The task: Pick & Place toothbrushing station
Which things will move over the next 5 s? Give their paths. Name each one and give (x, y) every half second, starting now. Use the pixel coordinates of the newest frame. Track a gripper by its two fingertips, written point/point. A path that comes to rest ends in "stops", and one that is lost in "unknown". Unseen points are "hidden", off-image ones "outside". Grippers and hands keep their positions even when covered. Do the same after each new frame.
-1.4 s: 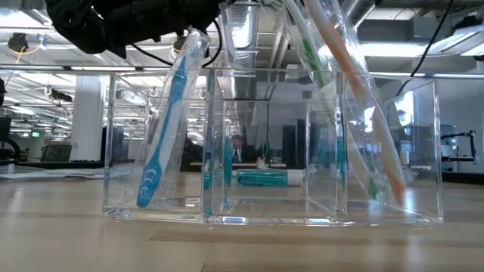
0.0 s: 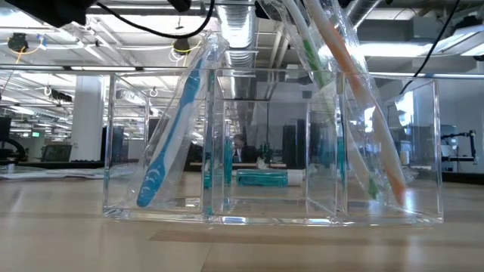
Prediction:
wrapped purple and white toothbrush: hidden hidden hidden (172, 56) (167, 67) (166, 80) (169, 94) (170, 102) (167, 107) (164, 110) (164, 111)
wrapped blue toothbrush with patterned handle: (180, 122) (180, 122) (181, 122) (182, 122) (185, 121) (189, 120) (194, 120) (197, 120) stops
robot's left gripper: outside outside outside (216, 2)/outside (213, 13)/(212, 9) (215, 30)/(214, 27) (216, 59)/(215, 55) (215, 65)/(213, 55) (215, 67)/(208, 35) (185, 43)/(171, 5) (165, 68)/(161, 50)
robot's right gripper: (256, 10)/(256, 16) (261, 33)/(261, 38) (270, 60)/(271, 63) (271, 66)/(273, 69) stops

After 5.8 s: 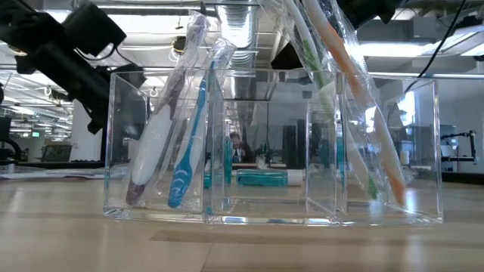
wrapped blue and white toothbrush: (91, 172) (91, 172) (91, 172) (91, 172) (91, 171) (95, 165) (131, 122) (166, 65) (187, 47) (204, 40) (215, 33)
robot's left gripper: (151, 140)/(158, 135) (138, 157)/(146, 154) (130, 163)/(137, 161) (121, 170)/(128, 167) (115, 173)/(119, 172) (128, 162)/(128, 162) (157, 114)/(157, 114) (181, 47)/(181, 47) (201, 18)/(201, 18) (224, 16)/(224, 16) (224, 10)/(224, 10)
robot's right gripper: (273, 69)/(274, 72) (273, 69)/(274, 72) (273, 69)/(274, 72) (273, 69)/(274, 72) (273, 69)/(274, 72) (273, 69)/(274, 72) (272, 68)/(274, 71) (260, 41)/(261, 47) (249, 8)/(249, 15) (236, 12)/(237, 18) (236, 0)/(237, 8)

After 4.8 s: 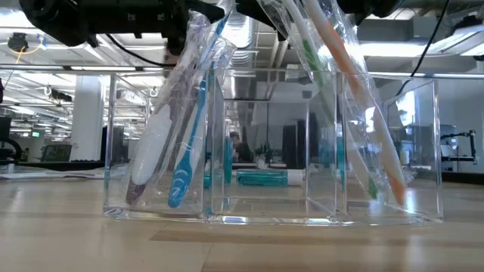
wrapped blue and white toothbrush: (214, 36) (216, 29) (235, 26) (238, 24) (248, 18) (281, 12) (345, 8) (367, 16) (373, 30) (372, 48) (372, 66)
robot's left gripper: (224, 13)/(224, 13) (223, 6)/(223, 6) (242, 5)/(242, 5) (241, 4)/(241, 4) (224, 13)/(226, 8) (200, 19)/(200, 11) (200, 20)/(200, 12) (200, 21)/(200, 14) stops
robot's right gripper: (236, 4)/(237, 11) outside/(237, 7) outside/(236, 5) (236, 1)/(236, 3) outside outside outside outside outside outside (352, 0)/(346, 9)

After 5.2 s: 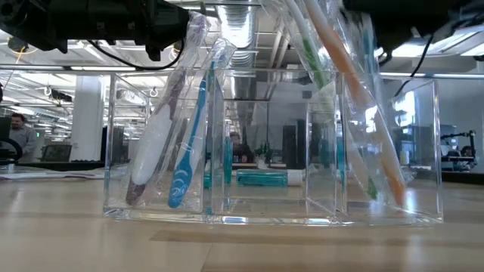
wrapped blue and white toothbrush: (371, 73) (381, 77) (390, 80) (397, 80) (405, 81) (411, 83) stops
robot's right gripper: (348, 19)/(342, 26) (368, 4)/(360, 14) outside/(345, 2) outside outside (319, 22)/(311, 35) (320, 67)/(314, 76) (309, 131)/(306, 133) (304, 164)/(302, 164) (301, 177)/(300, 176) (299, 182)/(298, 180)

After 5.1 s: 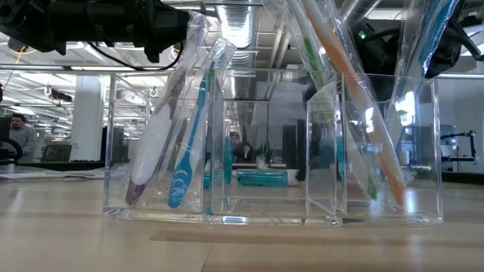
small teal mouthwash bottle: (270, 178) (270, 178) (270, 178) (270, 178) (269, 178) (265, 178) (260, 178) (259, 178) (259, 178) (250, 178) (243, 178)
robot's right gripper: (298, 183)/(297, 181) (299, 184)/(298, 182) (298, 183)/(298, 182) (296, 181)/(295, 180) (296, 181)/(295, 180) (292, 176)/(292, 176) (286, 169)/(285, 169) (281, 164)/(280, 166) (284, 168)/(283, 169) (283, 169)/(282, 170) (269, 197)/(270, 195)

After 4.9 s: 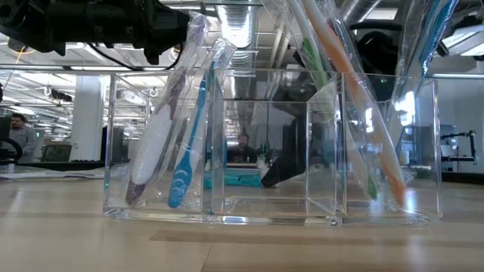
small teal mouthwash bottle: (243, 178) (244, 178) (250, 178) (250, 136) (249, 93) (250, 76) (248, 67) (243, 62) (234, 59) (228, 56) (226, 55)
robot's left gripper: (200, 30)/(199, 23) (199, 31)/(199, 24) (199, 31)/(199, 24) (201, 31)/(200, 22) (224, 50)/(222, 38) (250, 57)/(248, 44) (250, 60)/(247, 46) (246, 63)/(243, 49) (240, 68)/(237, 53) (233, 60)/(229, 44) (227, 62)/(219, 34)
robot's right gripper: (269, 196)/(270, 194) (274, 199)/(275, 197) (279, 194)/(279, 192) (284, 147)/(284, 147) (274, 105)/(273, 104) (274, 81)/(272, 80) (275, 79)/(272, 79) (266, 72)/(263, 72) (254, 73)/(251, 72) (253, 67)/(250, 66) (251, 67)/(247, 66)

